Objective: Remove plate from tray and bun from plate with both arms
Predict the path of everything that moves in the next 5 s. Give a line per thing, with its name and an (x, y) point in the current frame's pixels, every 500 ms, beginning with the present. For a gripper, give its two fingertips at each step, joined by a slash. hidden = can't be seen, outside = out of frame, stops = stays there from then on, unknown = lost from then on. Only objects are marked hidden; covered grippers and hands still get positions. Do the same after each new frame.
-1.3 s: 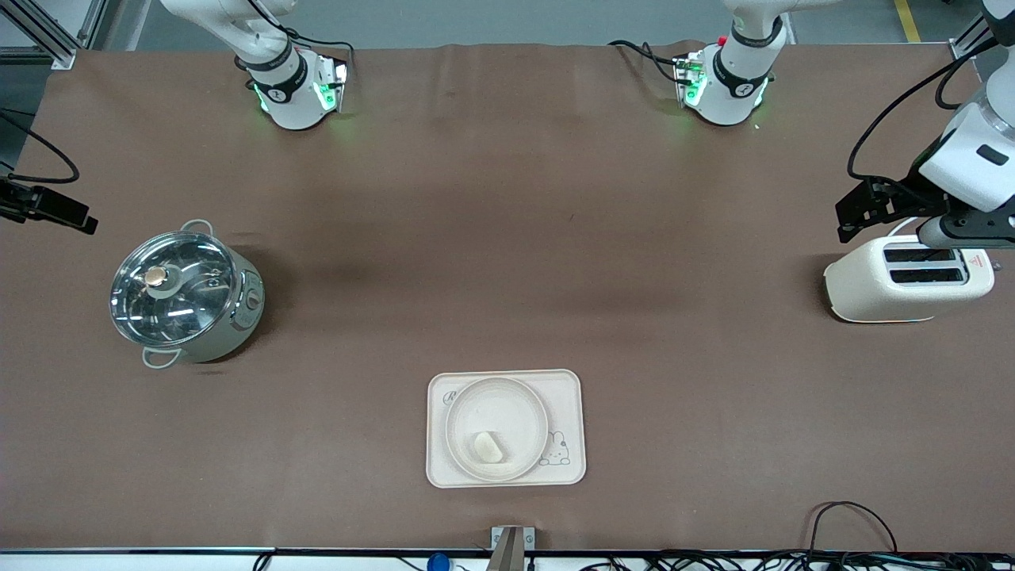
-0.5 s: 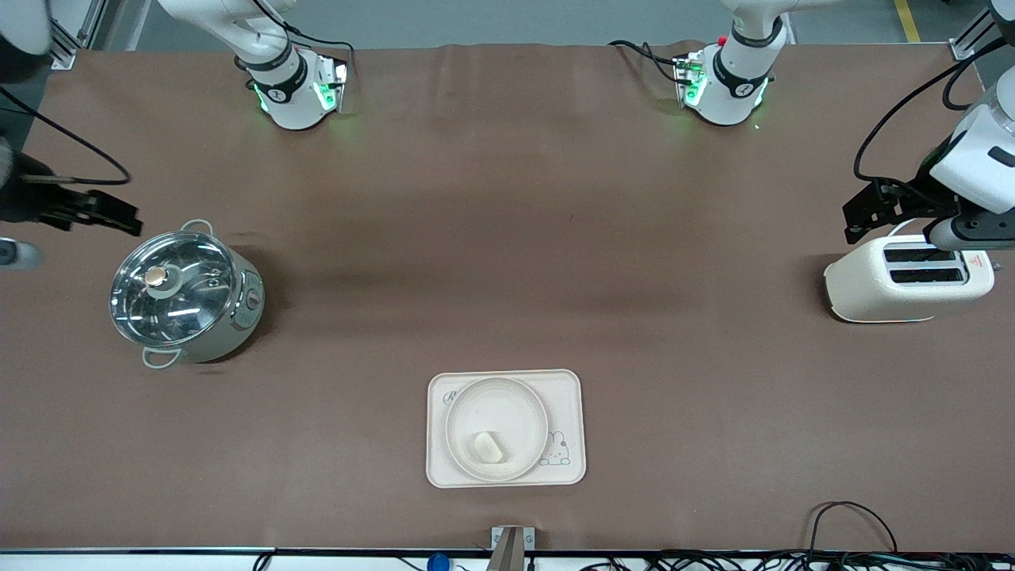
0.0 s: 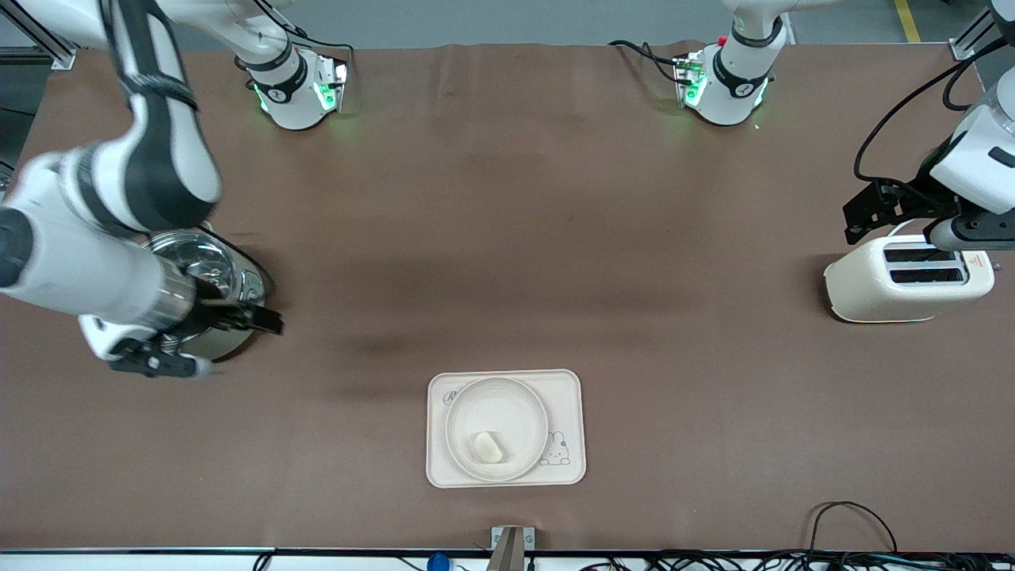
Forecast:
round cream plate: (496, 428) (496, 428) (496, 428) (496, 428) (496, 428) (505, 427) (512, 386) (514, 340) (509, 328) stops
small white bun: (487, 447) (487, 447) (487, 447) (487, 447) (487, 447) (498, 446) (506, 403) (509, 358) (502, 345) stops
robot's left gripper: (851, 239)/(924, 239) (851, 240)/(924, 239) (851, 240)/(924, 239) (851, 240)/(924, 239) (851, 240)/(924, 239) (851, 240)/(924, 239) (851, 240)/(924, 239) (851, 240)/(924, 239) (849, 239)/(922, 239) (846, 237)/(919, 237) (773, 242)/(837, 238)
robot's right gripper: (227, 323)/(276, 327) (354, 387)/(395, 401) (414, 417)/(450, 431) (440, 419)/(468, 425) (448, 428)/(453, 429) (454, 434)/(457, 435) (467, 385)/(469, 385) (472, 344)/(474, 344) (463, 326)/(466, 326) (455, 321)/(473, 321) (430, 313)/(468, 316)

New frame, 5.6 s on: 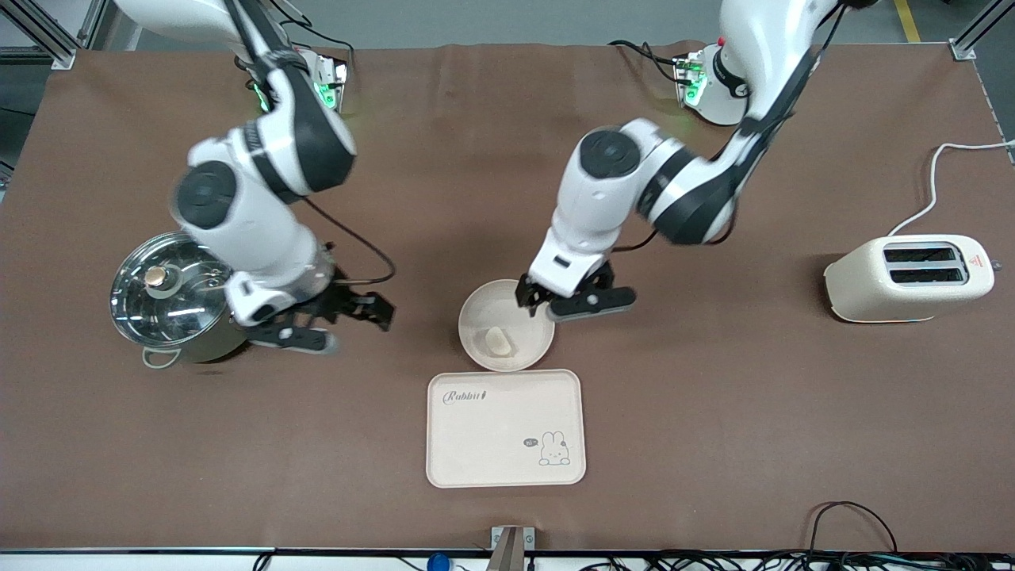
small white bun: (496, 341) (496, 341) (496, 341) (496, 341) (501, 344) (521, 353) (574, 383) (632, 376) (676, 356) stops
robot's left gripper: (533, 310)/(583, 303) (498, 340)/(540, 334) (479, 336)/(521, 334) (483, 342)/(515, 340) (495, 348)/(503, 347) (516, 353)/(519, 353) (567, 382)/(570, 382) (631, 377)/(634, 377) (681, 362)/(698, 366) (698, 355)/(747, 369) (736, 325)/(799, 340)
robot's right gripper: (338, 320)/(387, 326) (198, 304)/(249, 315) (65, 244)/(126, 252) (12, 231)/(78, 234) (36, 229)/(101, 228) (43, 230)/(108, 227) stops

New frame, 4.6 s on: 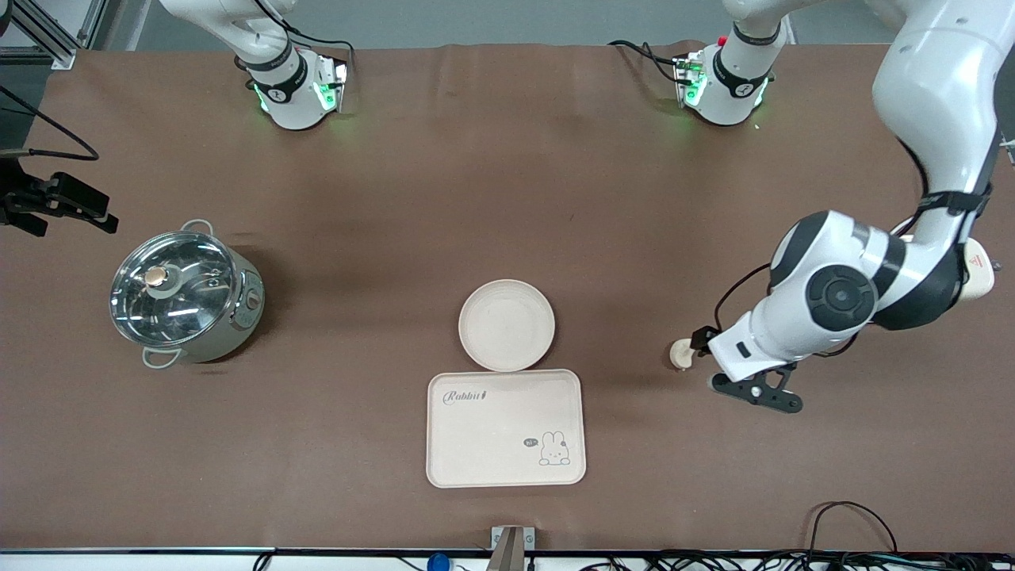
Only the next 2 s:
robot's left gripper: (702, 354)/(753, 368) (737, 321)/(801, 336) (783, 278)/(850, 287) (852, 210)/(925, 215) (843, 210)/(914, 215)

